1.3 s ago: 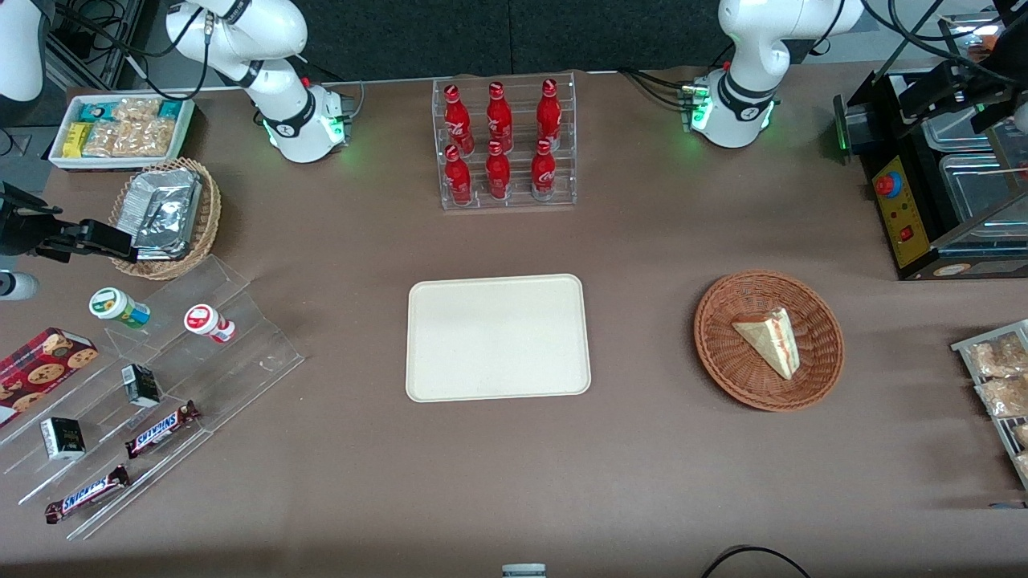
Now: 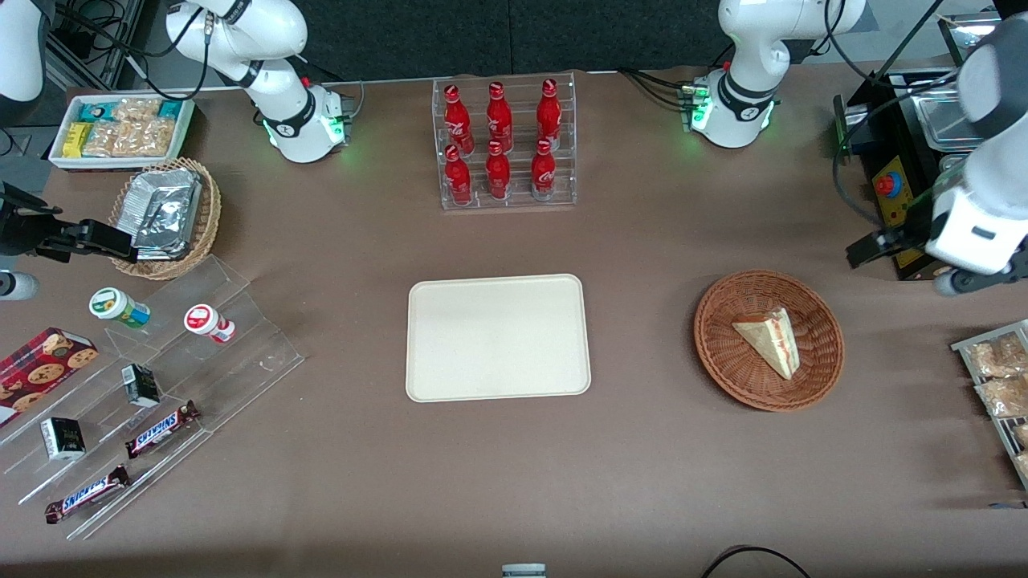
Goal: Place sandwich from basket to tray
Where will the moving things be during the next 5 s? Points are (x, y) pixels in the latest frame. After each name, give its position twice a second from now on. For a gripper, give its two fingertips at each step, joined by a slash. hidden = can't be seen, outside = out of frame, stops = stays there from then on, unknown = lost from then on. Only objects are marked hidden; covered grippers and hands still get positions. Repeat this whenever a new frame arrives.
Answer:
triangular sandwich: (771, 340) (771, 340) (771, 340) (771, 340) (771, 340) (771, 340) (768, 338) (746, 328) (679, 317) (591, 318) (534, 324)
gripper: (853, 263)/(910, 244) (807, 312)/(843, 281) (790, 337)/(817, 304) (780, 338)/(805, 306) (766, 340)/(791, 309) (758, 341)/(782, 312) (756, 336)/(766, 324) (747, 318)/(757, 308) (673, 292)/(684, 286) (571, 285)/(581, 283) (531, 295)/(539, 294)

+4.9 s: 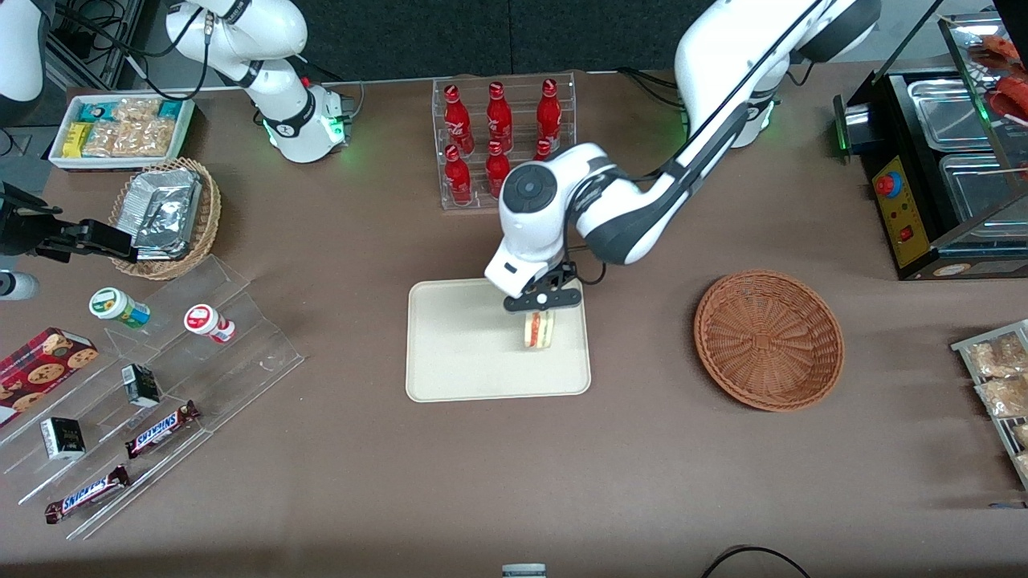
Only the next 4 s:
triangular sandwich: (538, 323) (524, 329) stops
gripper: (537, 293)/(545, 292) (523, 305)/(530, 303) (521, 316)/(528, 314) (512, 321)/(533, 317) (508, 320)/(553, 306) (574, 298)/(626, 273) (706, 230)/(769, 204) (867, 157)/(943, 140) (937, 121)/(1017, 108)

